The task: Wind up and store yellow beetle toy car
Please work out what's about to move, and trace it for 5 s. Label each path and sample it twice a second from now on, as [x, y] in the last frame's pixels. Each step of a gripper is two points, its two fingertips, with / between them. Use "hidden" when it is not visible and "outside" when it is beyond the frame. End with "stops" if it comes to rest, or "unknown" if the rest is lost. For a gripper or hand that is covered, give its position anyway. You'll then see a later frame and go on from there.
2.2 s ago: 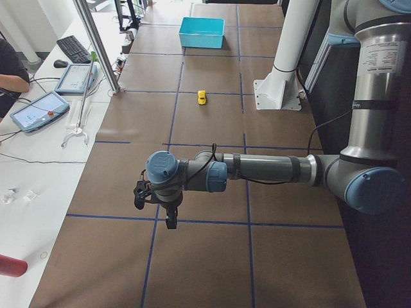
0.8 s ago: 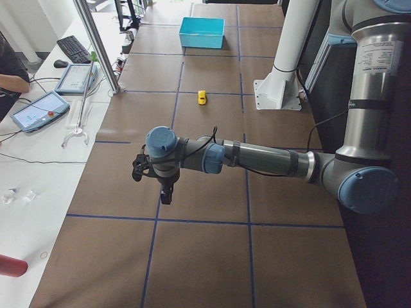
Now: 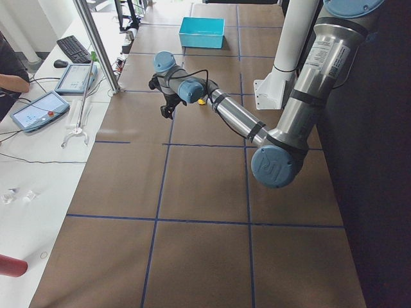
robot's left gripper: [172, 120]/[184, 107] [187, 94]/[201, 86] [196, 71]/[210, 66] [199, 66]/[214, 64] [194, 74]/[209, 75] [194, 82]/[208, 83] [197, 88]/[211, 88] [197, 92]/[210, 92] [196, 93]/[209, 93] [198, 94]/[206, 95] [197, 86]/[204, 87]

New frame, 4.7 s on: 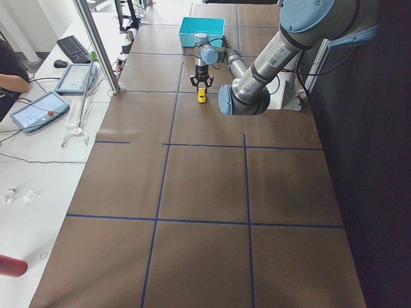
yellow beetle toy car: [202, 95] [201, 85] [200, 82] [199, 83] [198, 84] [198, 86] [198, 88] [199, 89] [199, 91] [199, 93] [199, 95]
robot's left gripper: [198, 92]/[206, 92] [197, 81]/[204, 81] [199, 75]/[206, 75] [197, 77]/[204, 78] [195, 79]/[202, 81] [196, 81]/[203, 82] [196, 83]/[203, 84] [196, 85]/[203, 86] [196, 87]/[204, 87] [196, 88]/[204, 89] [196, 91]/[203, 92]

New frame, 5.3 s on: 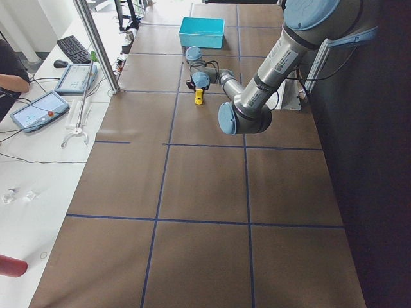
yellow beetle toy car: [199, 96] [199, 99] [199, 101] [199, 104] [199, 106] [200, 108] [200, 107] [203, 93] [207, 70] [211, 52] [211, 52]
robot's left gripper: [196, 92]/[203, 93] [196, 95]/[203, 96] [196, 97]/[204, 97] [196, 100]/[204, 100] [196, 102]/[204, 103] [197, 104]/[205, 104] [196, 104]/[205, 104] [193, 103]/[207, 104] [191, 103]/[205, 104] [186, 106]/[200, 106] [179, 111]/[194, 110]

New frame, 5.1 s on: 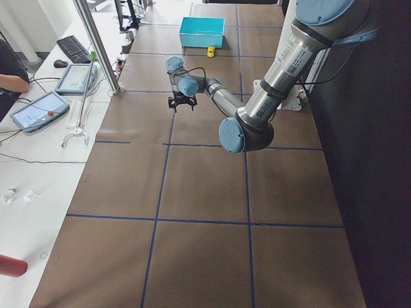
robot's left gripper: [176, 112]/[191, 110] [158, 121]/[175, 117] [148, 136]/[164, 128] [139, 167]/[152, 153] [141, 197]/[150, 179] [154, 219]/[159, 197] [162, 223]/[165, 201] stops
robot's right gripper: [207, 4]/outside [206, 3]/outside [208, 2]/outside [205, 6]/[202, 0] [200, 15]/[193, 9] [203, 23]/[192, 20] [208, 32]/[196, 30] [212, 38]/[200, 37] [214, 45]/[202, 43] [216, 48]/[204, 47] [218, 49]/[206, 49]

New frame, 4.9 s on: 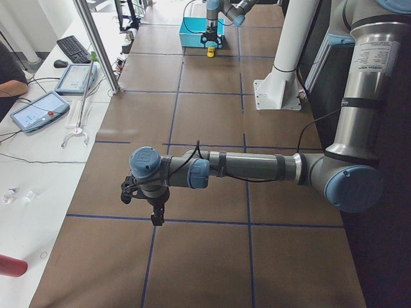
yellow beetle toy car: [211, 52] [211, 52] [211, 52] [211, 50] [211, 46] [210, 39] [210, 30] [210, 20] [208, 25] [207, 31] [207, 33]
robot's right gripper: [218, 49]/[206, 49] [218, 50]/[207, 50] [218, 50]/[207, 50] [215, 51]/[209, 51] [215, 49]/[209, 49] [212, 34]/[206, 34] [212, 22]/[206, 21] [214, 19]/[208, 18] [211, 28]/[206, 27] [210, 31]/[204, 31] [210, 34]/[205, 34]

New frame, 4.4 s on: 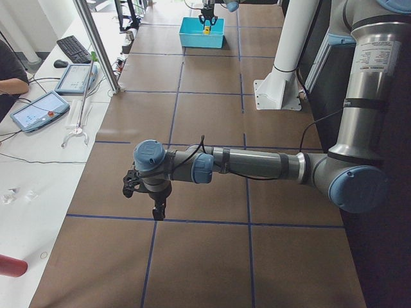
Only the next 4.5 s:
robot's right gripper: [210, 31]/[205, 30] [210, 34]/[205, 33] [211, 35]/[205, 34] [213, 34]/[202, 33] [212, 29]/[201, 28] [206, 9]/[196, 6] outside outside outside outside

